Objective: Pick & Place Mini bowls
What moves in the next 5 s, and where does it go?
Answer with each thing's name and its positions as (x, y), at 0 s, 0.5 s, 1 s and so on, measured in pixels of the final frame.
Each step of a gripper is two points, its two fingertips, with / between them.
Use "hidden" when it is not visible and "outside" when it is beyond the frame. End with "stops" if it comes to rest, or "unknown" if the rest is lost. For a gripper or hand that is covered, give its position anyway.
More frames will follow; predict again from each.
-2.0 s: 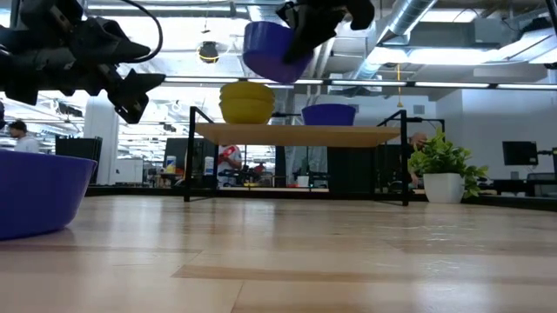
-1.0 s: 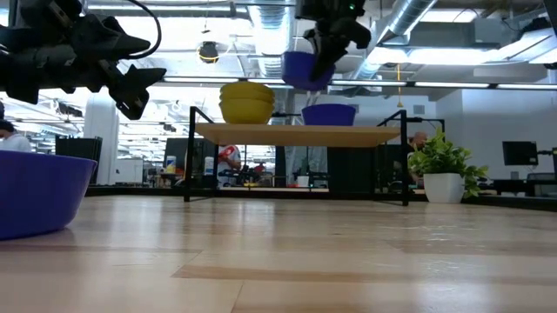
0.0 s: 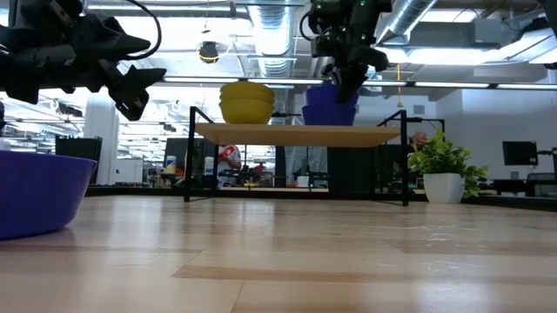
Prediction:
robot's right gripper: (337, 109)/(337, 109) (334, 109)/(333, 109) (333, 106)/(330, 106) (329, 96)/(327, 96) stops

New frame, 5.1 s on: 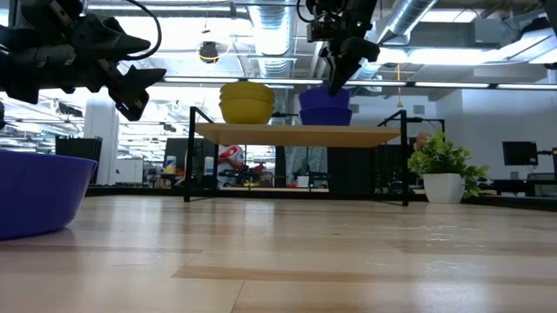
purple bowl: (324, 101) (325, 113) stops
robot's left gripper: (164, 71)/(147, 46) (164, 71)/(147, 46) (164, 71)/(147, 46) (169, 58)/(153, 30) (204, 68)/(193, 38) (223, 64)/(215, 34) (224, 63)/(217, 32) (220, 56)/(212, 22) (214, 50)/(206, 11) (207, 29)/outside (207, 29)/outside
robot's right gripper: (330, 95)/(329, 95) (333, 95)/(328, 95) (332, 50)/(322, 55) (351, 42)/(342, 47) (391, 28)/(387, 33) (418, 33)/(416, 36) (431, 30)/(428, 35) (459, 13)/(459, 14) (471, 39)/(471, 39) (444, 76)/(444, 76) (434, 83)/(434, 83)

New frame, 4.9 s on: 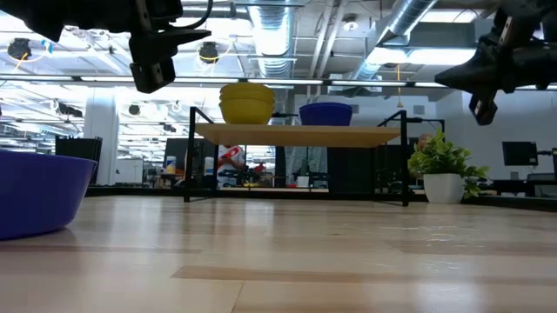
robot's left gripper: (208, 30)/outside (179, 36)/outside (123, 68)/(122, 10) outside outside outside outside outside outside outside outside
robot's right gripper: (434, 80)/(434, 80) (435, 94)/(435, 94) (435, 93)/(435, 93) (436, 96)/(436, 96) (436, 97)/(436, 97) (436, 98)/(436, 98) stops

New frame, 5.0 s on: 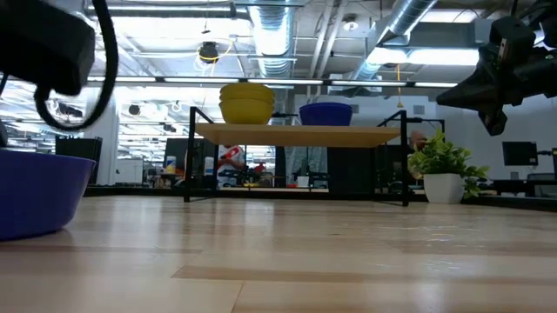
purple bowl: (37, 194) (42, 153) (178, 75) (285, 39) (320, 36) (323, 44) (325, 52) (314, 55) (293, 53) (276, 52) (279, 54)
robot's left gripper: outside outside (193, 43)/(193, 42) (300, 7)/(300, 7) (337, 20)/(337, 20) (352, 48)/(352, 48) (345, 52)/(345, 52) (309, 42)/(309, 42) (266, 46)/(266, 46) (251, 63)/(251, 63) (250, 63)/(250, 63)
robot's right gripper: (437, 102)/(437, 102) (437, 102)/(437, 102) (436, 102)/(436, 102) (435, 96)/(435, 96) (435, 96)/(435, 96) (433, 74)/(433, 74) (421, 18)/(421, 18) (396, 7)/(396, 7) (382, 33)/(382, 33) (374, 48)/(361, 43) (348, 47)/(335, 39)

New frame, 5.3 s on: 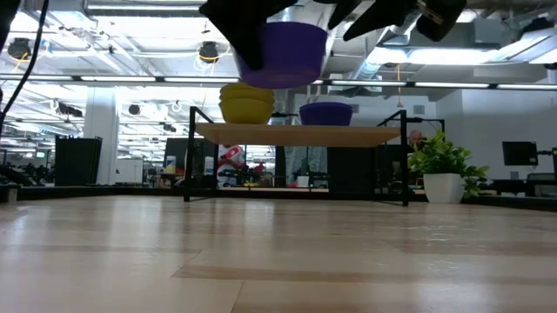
purple bowl: (281, 55) (295, 54) (299, 53) (304, 54) (312, 60) (319, 77) (322, 68) (324, 76) (326, 91) (325, 95) (325, 98)
robot's left gripper: (254, 66)/(254, 66) (273, 63)/(273, 63) (281, 62)/(281, 62) (285, 60)/(284, 60) (314, 44)/(311, 44) outside (265, 10)/outside (252, 61)/(256, 55) (213, 77)/(216, 70) (202, 84)/(205, 77) (203, 83)/(205, 77)
robot's right gripper: (345, 39)/(332, 30) (344, 40)/(331, 31) (343, 53)/(339, 50) (344, 58)/(344, 58) (347, 62)/(347, 62) (358, 81)/(358, 81) (346, 67)/(346, 67) (344, 68)/(344, 68) (335, 92)/(335, 92) stops

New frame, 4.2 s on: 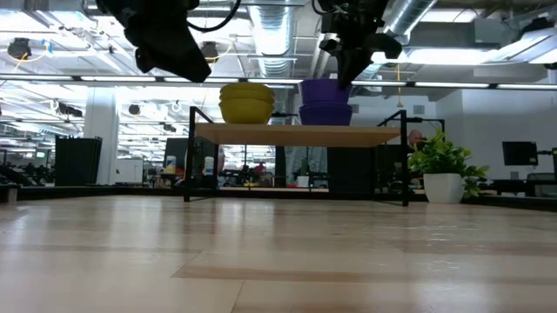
purple bowl: (326, 93) (325, 96) (325, 99) (326, 108) stops
robot's left gripper: (205, 80)/(207, 73) (203, 83)/(205, 77) (203, 83)/(205, 77) (203, 83)/(205, 77) (203, 83)/(205, 76) (209, 78)/(212, 71) (191, 66)/(193, 56) (161, 48)/(159, 37) (149, 59)/(146, 48) (147, 68)/(144, 57) (147, 65)/(143, 54)
robot's right gripper: (339, 90)/(339, 90) (338, 96)/(338, 96) (336, 95)/(335, 95) (338, 90)/(334, 89) (338, 85)/(338, 84) (374, 45)/(374, 45) (416, 48)/(416, 48) (467, 16)/(467, 16) (491, 46)/(491, 46) (460, 60)/(460, 60) (427, 85)/(427, 85)

